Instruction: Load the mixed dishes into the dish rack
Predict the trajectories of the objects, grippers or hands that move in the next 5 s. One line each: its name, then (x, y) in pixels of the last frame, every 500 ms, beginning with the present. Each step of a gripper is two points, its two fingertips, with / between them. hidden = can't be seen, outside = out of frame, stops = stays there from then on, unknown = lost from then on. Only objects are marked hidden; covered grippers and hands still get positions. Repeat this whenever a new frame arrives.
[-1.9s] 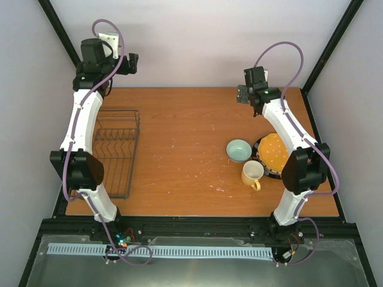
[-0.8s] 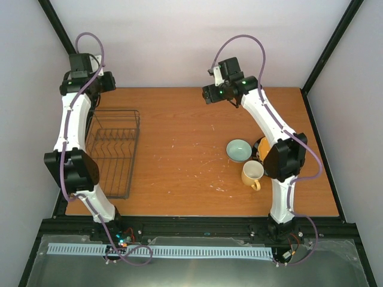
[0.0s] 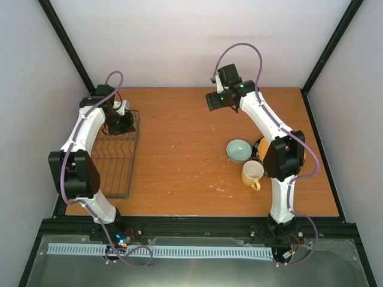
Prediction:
wire dish rack: (109, 155) (110, 155) (111, 153) (113, 149) (119, 138) (123, 134) (124, 133) (124, 133) (124, 133) (133, 132) (140, 132)
robot's left gripper: (134, 130)/(134, 130) (132, 134)/(132, 134) (136, 128)/(136, 128) (141, 109)/(141, 109) (149, 98)/(149, 98) (151, 92)/(162, 90) (79, 98)/(82, 96) (76, 136)/(77, 135) (79, 137)/(79, 137) (101, 125)/(101, 125) (111, 125)/(111, 125)
robot's right gripper: (208, 104)/(226, 98) (211, 106)/(230, 100) (213, 107)/(231, 101) (213, 107)/(231, 100) (213, 107)/(232, 100) (210, 104)/(227, 99) (192, 112)/(202, 110) (179, 114)/(186, 112) (180, 116)/(188, 114) (182, 116)/(189, 113) (184, 116)/(191, 113)

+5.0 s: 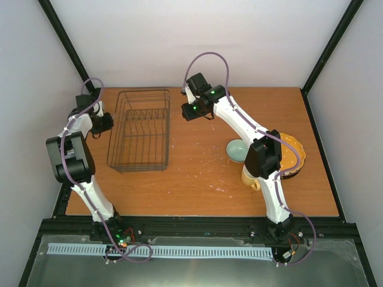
wire dish rack: (140, 132) (168, 128) (172, 126) (172, 126) (173, 126) (177, 126) (178, 126) (177, 126) (178, 126) (180, 126) (182, 127)
robot's left gripper: (112, 125)/(112, 125) (139, 125)/(139, 125) (142, 120)/(142, 120) (142, 119)/(142, 119) (143, 116)/(143, 116) (150, 113)/(150, 113) (155, 114)/(155, 114) (152, 120)/(152, 120) (153, 122)/(153, 122) (155, 125)/(155, 125) (151, 128)/(155, 127)
robot's right gripper: (184, 116)/(192, 113) (186, 118)/(194, 115) (198, 119)/(207, 116) (202, 124)/(208, 123) (205, 135)/(205, 135) (207, 140)/(207, 140) (210, 140)/(212, 140) (208, 133)/(209, 133) (209, 129)/(211, 128) (210, 122)/(212, 121) (212, 120)/(216, 118)

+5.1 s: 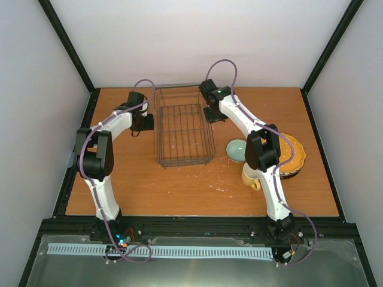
pale green bowl: (239, 151) (239, 151) (239, 151) (239, 151) (235, 149) (234, 135) (245, 113) (209, 102) (191, 98) (185, 96) (183, 97)
robot's left gripper: (146, 127)/(155, 126) (137, 116)/(151, 116) (115, 109)/(129, 106) (112, 110)/(126, 107) (111, 110)/(124, 108) (115, 108)/(125, 107) (132, 88)/(142, 85) (156, 98)/(160, 96) (164, 103)/(166, 102) (166, 103)/(168, 101) (176, 101)/(177, 99)
robot's right gripper: (213, 119)/(220, 117) (215, 114)/(233, 110) (238, 135)/(248, 132) (242, 142)/(251, 139) (240, 148)/(246, 146) (240, 142)/(241, 142) (253, 117)/(254, 117) (211, 109)/(211, 110) (190, 106)/(190, 106) (182, 102)/(182, 103) (180, 105)/(180, 105)

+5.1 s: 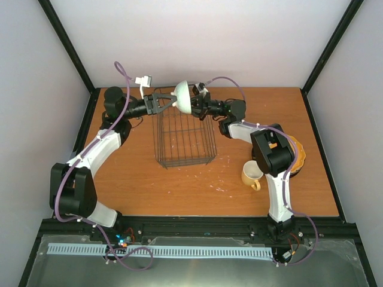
pale green bowl: (183, 97) (184, 96) (183, 96) (185, 103) (192, 127) (187, 137) (191, 141) (192, 139) (191, 138) (193, 139) (194, 141)
robot's left gripper: (176, 100)/(177, 99) (176, 99)/(176, 98) (174, 98)/(176, 97) (167, 94)/(173, 94) (185, 124)/(194, 129) (181, 130)/(190, 137) (188, 133)/(196, 140) (188, 132)/(196, 139) (188, 130)/(196, 137) (189, 130)/(198, 137) (192, 134)/(201, 140)
robot's right gripper: (179, 105)/(179, 105) (179, 104)/(179, 104) (180, 105)/(178, 110) (208, 99)/(209, 106) (229, 110)/(237, 114) (234, 112)/(242, 116) (236, 114)/(244, 118) (240, 116)/(247, 120) (242, 117)/(249, 122) (242, 120)/(250, 124) (242, 122)/(250, 126)

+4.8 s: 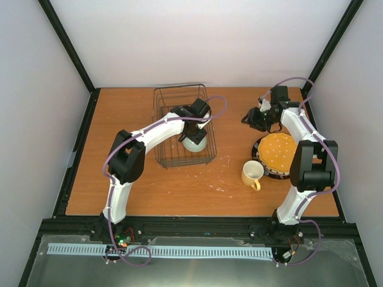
yellow mug: (253, 174) (253, 174) (253, 174) (253, 174) (253, 174) (253, 174) (253, 174) (247, 169) (243, 130) (222, 96) (205, 78)
robot's left gripper: (192, 133)/(201, 140) (190, 134)/(202, 143) (184, 130)/(201, 142) (186, 89)/(208, 99) (191, 85)/(200, 88) (188, 94)/(197, 97) (183, 95)/(193, 98) (183, 95)/(193, 98) (186, 95)/(197, 97) (177, 103)/(182, 96) (181, 103)/(183, 95)
robot's right gripper: (242, 121)/(250, 125) (242, 123)/(250, 127) (242, 123)/(250, 127) (252, 117)/(260, 120) (261, 159)/(269, 161) (264, 168)/(273, 169) (257, 165)/(266, 166) (256, 167)/(257, 167) (253, 134)/(254, 134) (229, 100)/(229, 101) (211, 81)/(211, 81)

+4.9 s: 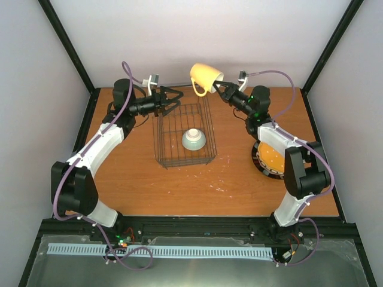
yellow mug: (206, 78) (196, 78) (189, 80) (186, 80) (186, 89) (185, 111) (179, 125) (177, 133) (175, 138) stops
robot's left gripper: (181, 103)/(183, 94) (182, 101)/(184, 94) (183, 98)/(185, 92) (184, 94)/(184, 93) (180, 91)/(181, 90) (162, 109)/(165, 109) (172, 135)/(174, 135) (178, 135)/(180, 135) (173, 142)/(175, 141) (171, 147)/(174, 146) (172, 150)/(174, 149)
robot's right gripper: (213, 82)/(213, 83) (202, 82)/(203, 82) (195, 81)/(196, 82) (193, 82)/(194, 82) (192, 80)/(194, 83) (211, 88)/(216, 90) (213, 92)/(217, 95) (221, 93)/(225, 95) (224, 100)/(228, 103) (225, 101)/(228, 103) (226, 102)/(230, 105)

